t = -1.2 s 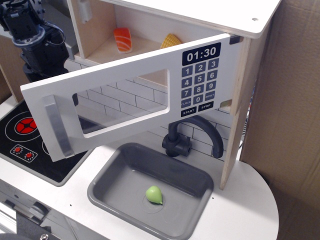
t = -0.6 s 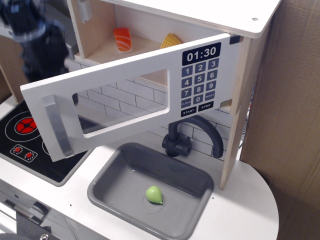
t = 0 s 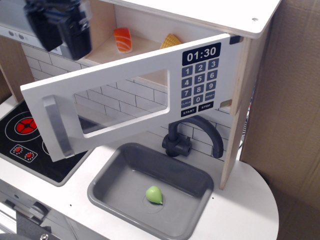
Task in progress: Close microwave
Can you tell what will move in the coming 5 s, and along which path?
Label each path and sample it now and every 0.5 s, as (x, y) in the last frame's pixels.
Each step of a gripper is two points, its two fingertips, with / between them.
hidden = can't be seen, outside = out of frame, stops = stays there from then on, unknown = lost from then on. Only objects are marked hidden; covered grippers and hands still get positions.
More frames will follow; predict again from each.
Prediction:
white microwave door: (138, 94) (138, 94) (137, 93) (136, 83) (136, 73) (137, 71) (137, 71) (138, 69) (143, 59) (150, 52) (153, 49)
black robot gripper: (49, 50)/(77, 60) (72, 43)/(105, 51) (82, 51)/(114, 63) (79, 55)/(107, 70) (64, 42)/(88, 59) (61, 48)/(91, 64) (71, 81)/(110, 93) (93, 103)/(126, 114) (100, 86)/(131, 99) (106, 67)/(137, 79) (107, 65)/(139, 77)

